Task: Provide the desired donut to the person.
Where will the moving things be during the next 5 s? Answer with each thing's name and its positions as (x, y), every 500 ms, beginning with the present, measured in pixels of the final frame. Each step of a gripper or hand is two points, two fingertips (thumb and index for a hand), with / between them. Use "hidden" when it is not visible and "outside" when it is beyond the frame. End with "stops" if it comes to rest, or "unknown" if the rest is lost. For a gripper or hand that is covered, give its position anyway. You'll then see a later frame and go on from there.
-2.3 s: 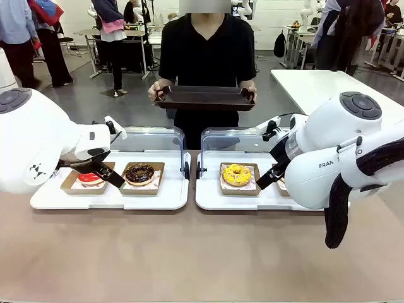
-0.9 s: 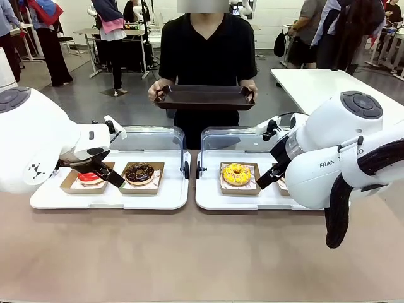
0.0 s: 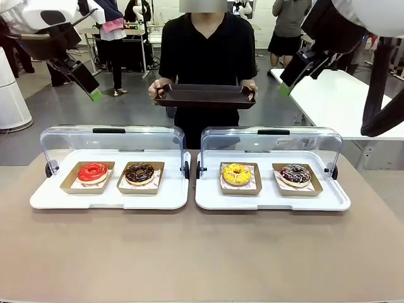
dark serving tray with handles: (205, 97) (205, 97) (205, 97) (205, 97) (205, 97) (205, 98) (204, 98) (203, 97) (202, 97) (199, 96) (197, 97)
left gripper: (96, 99)/(99, 96) (98, 105)/(102, 102) (58, 81)/(73, 80) (21, 78)/(49, 78) (3, 76)/(24, 74) (0, 73)/(11, 70) stops
right gripper: (283, 93)/(280, 90) (281, 105)/(278, 102) (313, 81)/(311, 77) (368, 74)/(356, 76) (399, 76)/(387, 79) (403, 77)/(395, 79) stops
hand on the left: (158, 86)/(157, 95) (158, 86)/(157, 95) (158, 86)/(157, 95) (158, 86)/(157, 95) (158, 86)/(157, 96) (158, 87)/(157, 96) (154, 88)/(152, 100) (148, 89)/(145, 105) (141, 90)/(138, 110) (143, 97)/(141, 119) (139, 98)/(138, 120)
hand on the right: (251, 86)/(251, 96) (251, 86)/(251, 96) (250, 86)/(252, 96) (250, 86)/(252, 96) (249, 87)/(252, 96) (247, 88)/(251, 97) (246, 88)/(250, 97) (245, 88)/(249, 97) (244, 87)/(247, 97) (242, 86)/(245, 96) (240, 86)/(243, 96)

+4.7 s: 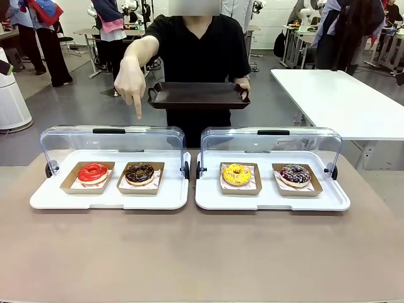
dark serving tray with handles: (199, 96) (196, 97) (197, 98) (203, 98) (208, 97) stops
left gripper: (0, 74)/(11, 71) (0, 74)/(11, 71) (0, 75)/(15, 72) (31, 99)/(57, 96) (66, 153)/(85, 141) (76, 166)/(94, 148) (89, 178)/(105, 158) (102, 189)/(116, 168) (112, 198)/(124, 176) (111, 198)/(120, 177) (111, 200)/(120, 180)
hand on the right: (241, 85)/(244, 95) (239, 86)/(242, 96) (240, 86)/(243, 97) (246, 87)/(249, 97) (251, 88)/(255, 98) stops

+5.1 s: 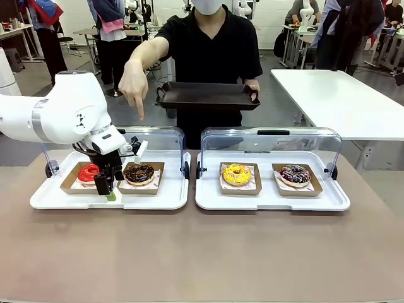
chocolate donut in cardboard box: (141, 177) (140, 178) (140, 178) (140, 179) (138, 178) (137, 178) (138, 177) (142, 171) (141, 138) (140, 113) (140, 110)
dark serving tray with handles: (208, 97) (208, 97) (208, 97) (208, 97) (208, 97) (208, 97) (210, 97) (209, 98) (207, 100) (208, 99) (202, 104)
left gripper: (112, 200)/(121, 181) (112, 200)/(121, 182) (113, 201)/(121, 182) (114, 201)/(121, 183) (115, 200)/(120, 187) (117, 198)/(120, 190) (121, 192)/(122, 187) (120, 180)/(122, 175) (114, 145)/(118, 140) (112, 121)/(116, 116) (112, 117)/(116, 112)
hand on the left: (144, 99)/(142, 120) (144, 99)/(142, 120) (143, 100)/(141, 120) (143, 100)/(141, 121) (143, 100)/(141, 121) (143, 98)/(141, 118) (146, 90)/(143, 101) (152, 89)/(152, 98) (159, 88)/(157, 97) (164, 88)/(159, 96) (157, 92)/(149, 99)
hand on the right: (251, 86)/(254, 97) (250, 86)/(254, 97) (250, 86)/(253, 97) (250, 86)/(253, 97) (250, 86)/(253, 97) (251, 87)/(254, 97) (252, 87)/(256, 97) (252, 89)/(255, 99) (250, 90)/(254, 100) (253, 90)/(257, 99) (252, 93)/(256, 105)

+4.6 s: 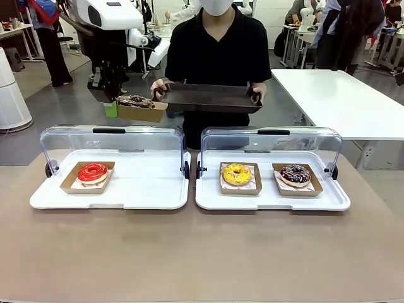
chocolate donut in cardboard box: (140, 109) (140, 110) (141, 108) (143, 100) (147, 88) (151, 95) (152, 101) (150, 104) (148, 107) stops
dark serving tray with handles: (208, 98) (201, 105) (195, 110) (191, 114) (190, 112) (189, 111) (188, 110) (187, 110) stops
left gripper: (112, 116)/(116, 111) (112, 117)/(116, 112) (113, 115)/(117, 110) (116, 107)/(120, 103) (124, 95)/(127, 91) (129, 102)/(132, 98) (131, 108)/(134, 104) (130, 111)/(133, 106) (128, 112)/(134, 105) (126, 109)/(134, 101) (122, 104)/(133, 93)
hand on the left: (165, 88)/(159, 95) (156, 92)/(146, 100) (146, 96)/(137, 104) (136, 98)/(131, 110) (137, 98)/(131, 109) (135, 97)/(130, 108) (135, 96)/(129, 107) (136, 95)/(129, 105) (136, 94)/(129, 105) (134, 94)/(128, 105) (131, 95)/(126, 105)
hand on the right: (254, 90)/(258, 99) (251, 94)/(256, 106) (248, 98)/(254, 112) (246, 101)/(252, 115) (245, 100)/(251, 114) (244, 99)/(250, 113) (243, 99)/(249, 112) (242, 99)/(249, 112) stops

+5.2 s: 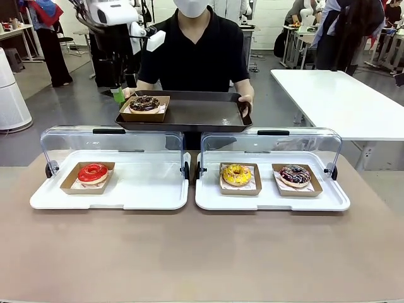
chocolate donut in cardboard box: (145, 109) (145, 107) (158, 100) (167, 97) (169, 99) (170, 101) (169, 102) (170, 103) (171, 102) (170, 102) (166, 100)
dark serving tray with handles: (184, 112) (184, 109) (193, 103) (199, 100) (201, 102) (201, 103) (200, 105) (201, 105) (203, 104) (202, 104) (197, 103)
left gripper: (119, 102)/(133, 89) (88, 117)/(109, 97) (79, 148)/(99, 124) (75, 162)/(94, 136) (79, 149)/(95, 124) (37, 105)/(47, 85) outside outside outside outside outside
hand on the left: (129, 95)/(126, 105) (129, 94)/(124, 102) (140, 91)/(138, 100) (149, 90)/(149, 100) (153, 93)/(152, 101) (154, 94)/(153, 103) (154, 95)/(152, 103) (154, 96)/(153, 104) (155, 95)/(153, 104) (154, 95)/(153, 103) (150, 94)/(149, 102)
hand on the right: (239, 99)/(245, 112) (239, 97)/(245, 110) (242, 93)/(248, 103) (244, 91)/(250, 100) (243, 93)/(250, 102) (244, 93)/(249, 103) (244, 94)/(249, 104) (246, 95)/(250, 105) (259, 90)/(256, 111) (292, 76)/(300, 88) (292, 91)/(298, 110)

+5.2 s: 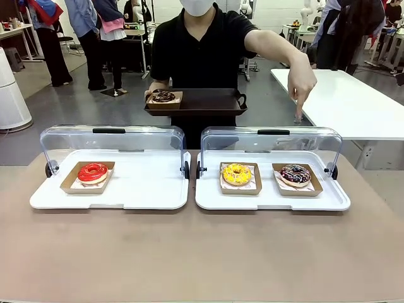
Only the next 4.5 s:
right gripper: (403, 78)/(396, 80) (393, 84)/(384, 83) (374, 95)/(364, 89) (344, 126)/(340, 113) (335, 148)/(330, 135) (335, 148)/(330, 134) (324, 159)/(316, 141) (312, 187)/(302, 168) (304, 195)/(294, 176) (305, 194)/(295, 174)

